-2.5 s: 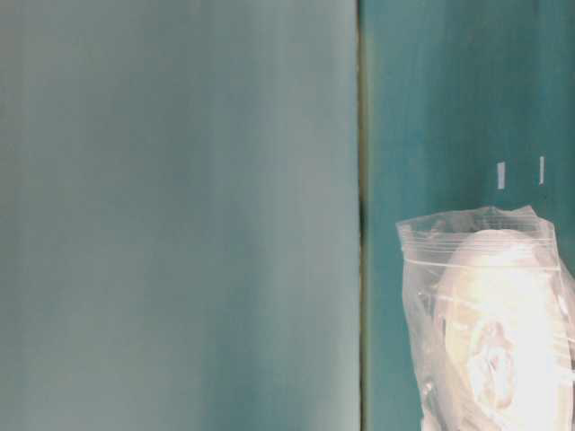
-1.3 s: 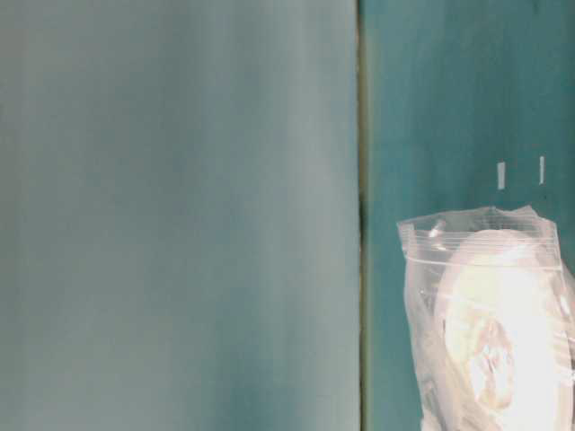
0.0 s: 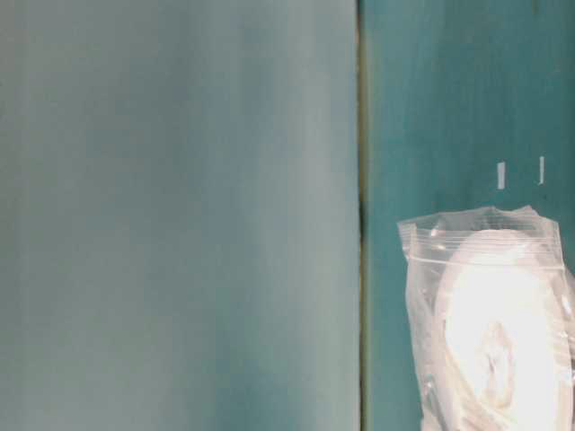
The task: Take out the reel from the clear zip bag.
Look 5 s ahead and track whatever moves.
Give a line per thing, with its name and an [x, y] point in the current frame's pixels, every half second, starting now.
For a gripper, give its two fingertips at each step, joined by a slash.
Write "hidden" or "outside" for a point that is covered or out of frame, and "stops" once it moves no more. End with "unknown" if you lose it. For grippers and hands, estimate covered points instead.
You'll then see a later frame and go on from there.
black robot gripper: outside outside outside outside [293, 22]/[334, 4] [370, 108]/[407, 67] [431, 195]/[459, 146] [447, 235]/[473, 186] [456, 258]/[480, 210] [468, 270]/[489, 223] [472, 278]/[493, 230]

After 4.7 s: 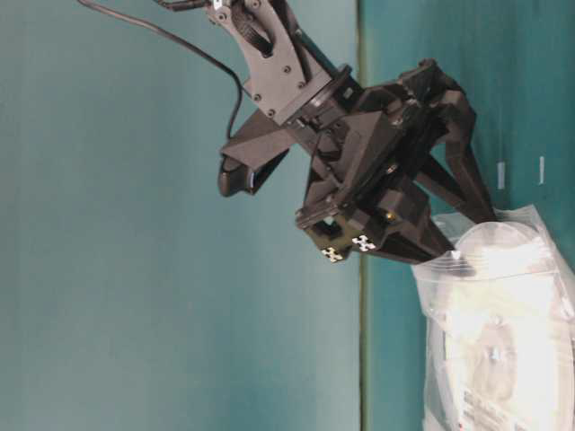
white plastic reel: [504, 354] [505, 360] [509, 364] [507, 322] [504, 269] [504, 187] [504, 133] [503, 96] [500, 49] [500, 39] [501, 38]
black robot gripper: [473, 272]/[493, 224] [469, 283]/[491, 236] [484, 266]/[493, 246] [486, 217]/[489, 203] [482, 162]/[483, 147] [480, 84]/[480, 68] [478, 32]/[478, 18] [473, 6]/[473, 0] outside outside outside

